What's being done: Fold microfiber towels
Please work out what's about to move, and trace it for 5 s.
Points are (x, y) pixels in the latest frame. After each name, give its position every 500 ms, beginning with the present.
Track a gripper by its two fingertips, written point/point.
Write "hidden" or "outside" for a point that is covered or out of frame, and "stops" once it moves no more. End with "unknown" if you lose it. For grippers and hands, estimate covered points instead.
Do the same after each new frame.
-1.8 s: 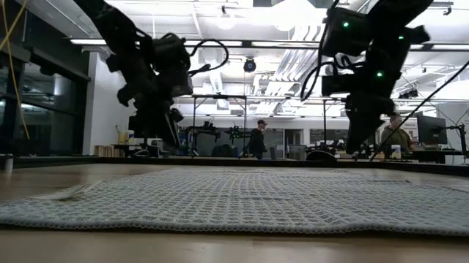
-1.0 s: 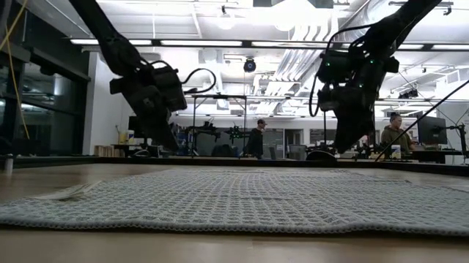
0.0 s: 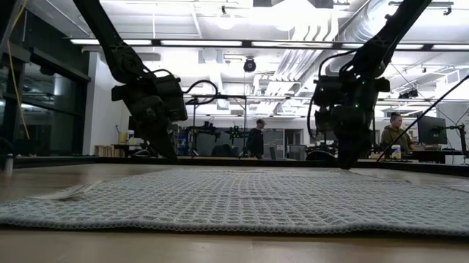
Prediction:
robot's left gripper: (175, 162)/(174, 157) (175, 162)/(173, 157) (177, 162)/(176, 159) (172, 163)/(172, 158) (174, 165)/(176, 162) (171, 175)/(173, 171) (172, 169)/(174, 164) (177, 168)/(179, 163) stops

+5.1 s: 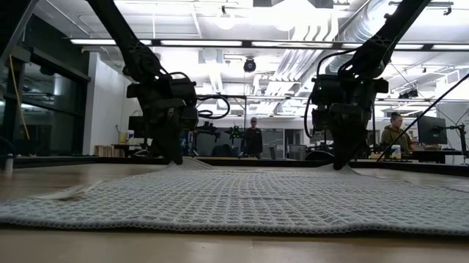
grey waffle-weave towel: (248, 197) (247, 197) (256, 179) (258, 173) (260, 167) (262, 161) (265, 157) (268, 156) (269, 161) (270, 167) (270, 172)
robot's left gripper: (179, 165)/(179, 164) (180, 162)/(180, 162) (179, 144)/(179, 143) (180, 138)/(180, 138) (180, 137)/(180, 137) (176, 120)/(176, 120) (170, 116)/(170, 116) (156, 122)/(156, 122) (153, 121)/(153, 121) (150, 137)/(150, 137) (149, 135)/(149, 135)
robot's right gripper: (336, 169)/(336, 170) (329, 166)/(329, 166) (323, 139)/(323, 139) (322, 124)/(322, 124) (326, 127)/(326, 127) (334, 126)/(334, 126) (363, 123)/(363, 123) (376, 119)/(376, 119) (388, 128)/(388, 128) (402, 125)/(402, 125) (412, 156)/(412, 156)

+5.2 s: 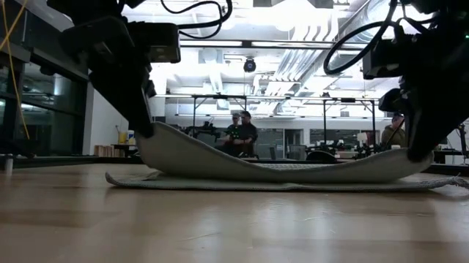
robot's left gripper: (148, 135)/(148, 135) (145, 145)/(145, 145) (142, 149)/(142, 149) (135, 152)/(135, 152) (130, 152)/(130, 152) (125, 154)/(125, 154) (128, 153)/(119, 155) (129, 141)/(118, 141) (147, 123)/(140, 124) (164, 135)/(160, 136) (172, 139)/(169, 139)
robot's right gripper: (414, 159)/(414, 159) (423, 157)/(423, 157) (421, 155)/(421, 155) (432, 158)/(432, 158) (439, 157)/(439, 157) (448, 159)/(448, 159) (447, 155)/(435, 156) (456, 156)/(432, 158) (419, 155)/(405, 156) (365, 158)/(364, 157) (349, 159)/(349, 158)

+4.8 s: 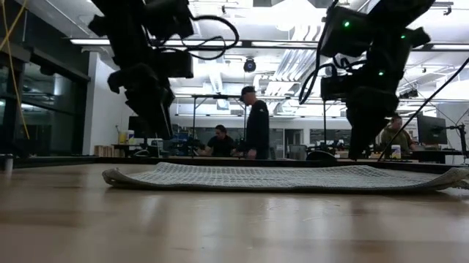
robot's left gripper: (170, 138)/(166, 138) (172, 144)/(168, 141) (169, 147)/(166, 141) (163, 164)/(162, 157) (169, 168)/(168, 160) (168, 165)/(166, 155) (168, 165)/(166, 155) (168, 161)/(166, 151) (168, 172)/(167, 165) (164, 172)/(164, 165) (171, 169)/(169, 162)
robot's right gripper: (352, 159)/(352, 158) (348, 159)/(348, 160) (345, 152)/(345, 158) (347, 151)/(347, 158) (360, 160)/(360, 168) (357, 157)/(357, 166) (358, 166)/(358, 174) (357, 169)/(357, 179) (360, 171)/(360, 181) (361, 171)/(361, 181) (368, 173)/(369, 182)

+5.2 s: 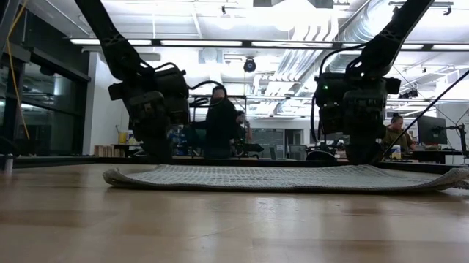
grey waffle-weave towel: (277, 178) (276, 179) (276, 179) (276, 179) (276, 179) (276, 179) (275, 179) (271, 177) (264, 171) (265, 168) (265, 167)
robot's left gripper: (171, 170)/(169, 163) (168, 171)/(168, 168) (168, 171)/(167, 167) (165, 172)/(163, 164) (172, 173)/(170, 166) (171, 173)/(169, 168) (169, 171)/(169, 171) (173, 175)/(173, 175) (174, 173)/(174, 173) (174, 160)/(174, 160) (165, 164)/(165, 164)
robot's right gripper: (369, 173)/(369, 183) (368, 177)/(368, 181) (367, 176)/(367, 180) (367, 175)/(367, 180) (367, 175)/(367, 180) (367, 176)/(367, 181) (367, 180)/(367, 180) (339, 178)/(339, 178) (326, 175)/(326, 175) (330, 151)/(330, 151) (340, 152)/(340, 152)

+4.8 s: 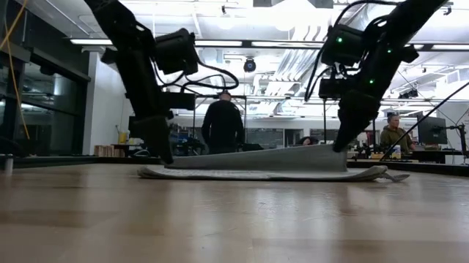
robot's left gripper: (169, 163)/(169, 163) (163, 163)/(163, 163) (163, 159)/(163, 159) (163, 156)/(163, 156) (161, 157)/(161, 157) (156, 153)/(156, 153) (155, 154)/(155, 154) (152, 157)/(152, 157) (151, 158)/(151, 158) (151, 158)/(148, 160) (153, 156)/(147, 162)
robot's right gripper: (337, 151)/(337, 151) (349, 153)/(349, 153) (356, 154)/(356, 154) (366, 170)/(366, 170) (364, 162)/(364, 161) (370, 155)/(370, 155) (380, 154)/(380, 154) (381, 157)/(381, 157) (385, 158)/(385, 158) (392, 162)/(389, 161) (394, 165)/(385, 158)

